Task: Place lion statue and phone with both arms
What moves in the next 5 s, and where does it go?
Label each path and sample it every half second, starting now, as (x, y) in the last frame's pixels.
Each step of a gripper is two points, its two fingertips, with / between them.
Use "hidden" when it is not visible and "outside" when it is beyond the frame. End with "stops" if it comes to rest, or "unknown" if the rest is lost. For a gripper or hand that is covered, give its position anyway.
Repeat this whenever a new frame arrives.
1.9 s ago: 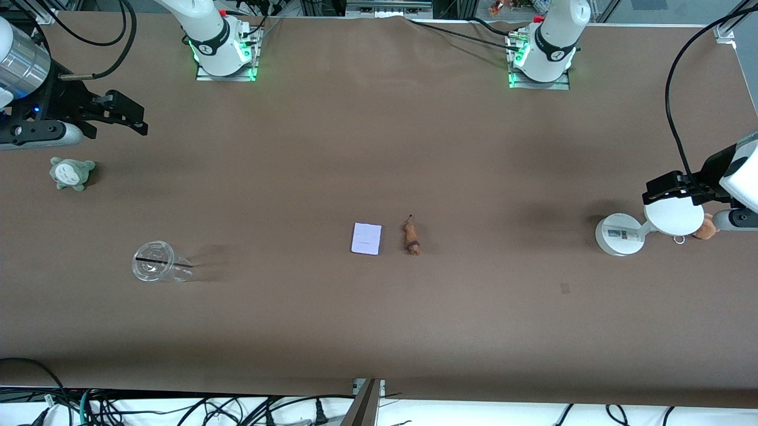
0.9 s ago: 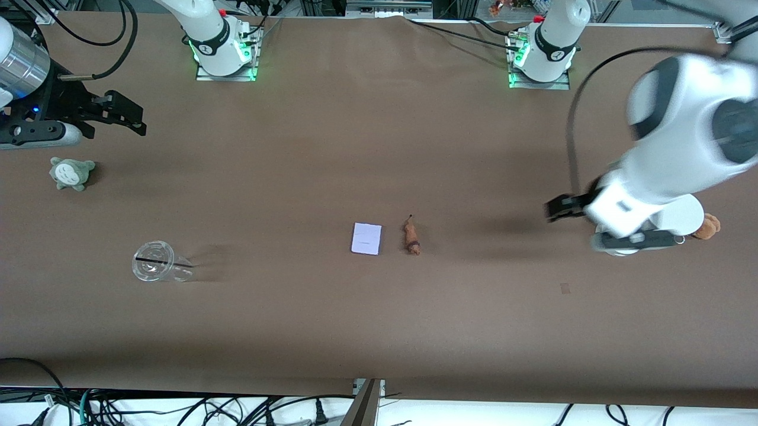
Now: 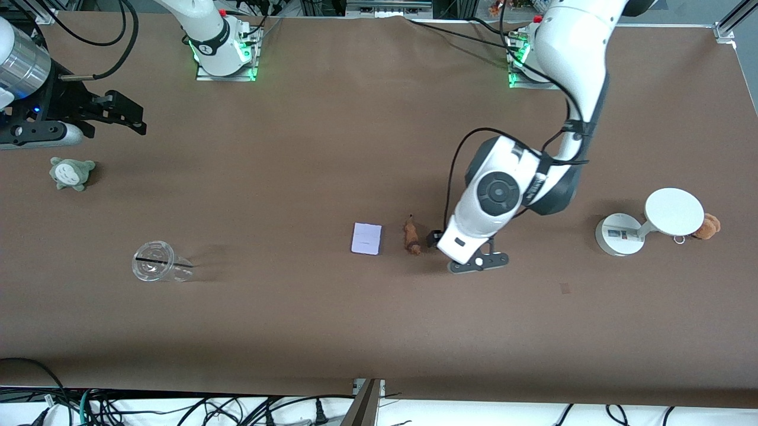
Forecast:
brown lion statue: (412, 237) (412, 237) hidden hidden hidden hidden hidden hidden (589, 250) (586, 245) (582, 238)
robot's left gripper: (437, 244)/(471, 239) (421, 249)/(454, 245) (400, 240)/(433, 236) (392, 234)/(424, 230) (401, 241)/(423, 238) (415, 247)/(427, 246) (489, 255)/(502, 256) (558, 255)/(572, 256) (576, 249)/(588, 248) (576, 244)/(588, 243) (575, 242)/(593, 242)
robot's right gripper: (95, 133)/(142, 131) (97, 134)/(144, 132) (118, 147)/(162, 146) (190, 169)/(229, 172) (226, 181)/(262, 186) (260, 197)/(292, 205) (307, 202)/(337, 210) (337, 219)/(367, 227) (349, 229)/(378, 236) (352, 234)/(381, 241) (353, 237)/(382, 244)

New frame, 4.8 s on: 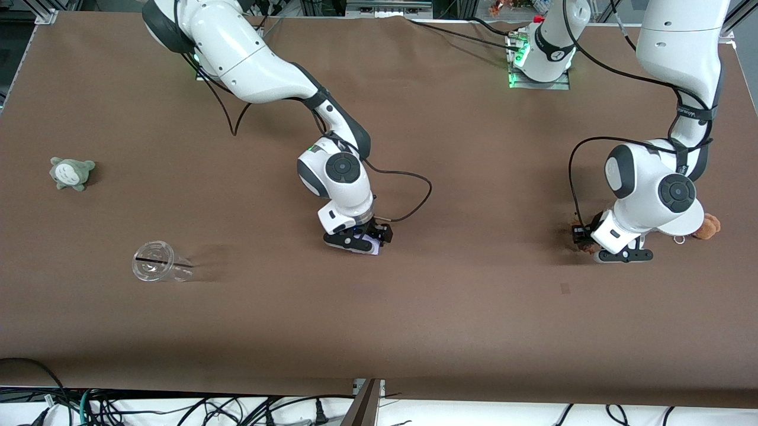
lavender folded phone: (367, 239) (367, 239) (349, 245) (318, 255) (269, 261) (250, 260) stops
robot's left gripper: (576, 240)/(588, 240) (576, 242)/(607, 242) (603, 232)/(642, 231) (648, 184)/(693, 183) (661, 166)/(707, 164) (655, 169)/(699, 166) (668, 169)/(712, 165) stops
robot's right gripper: (352, 237)/(381, 244) (353, 238)/(381, 244) (350, 243)/(376, 248) (306, 255)/(334, 255) (247, 263)/(275, 258) (235, 264)/(262, 257) (237, 263)/(264, 256) (231, 264)/(260, 257) (234, 259)/(262, 254) (238, 256)/(265, 253) (227, 261)/(258, 257)

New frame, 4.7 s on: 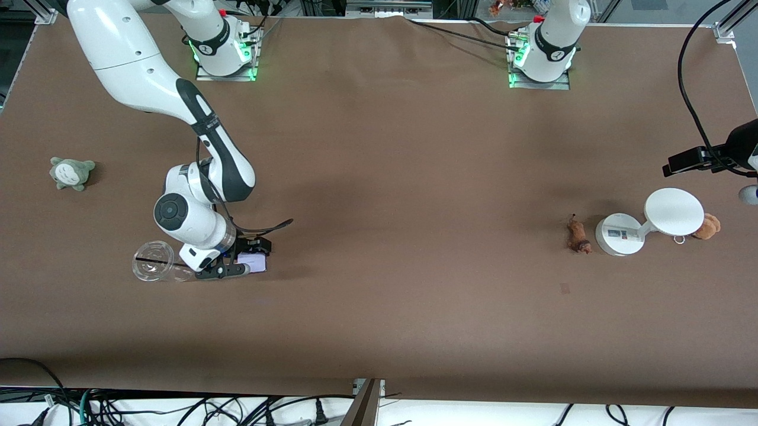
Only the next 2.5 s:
robot's right gripper: (237, 257)/(266, 253) (217, 251)/(250, 247) (167, 184)/(208, 178) (147, 155)/(191, 148) stops

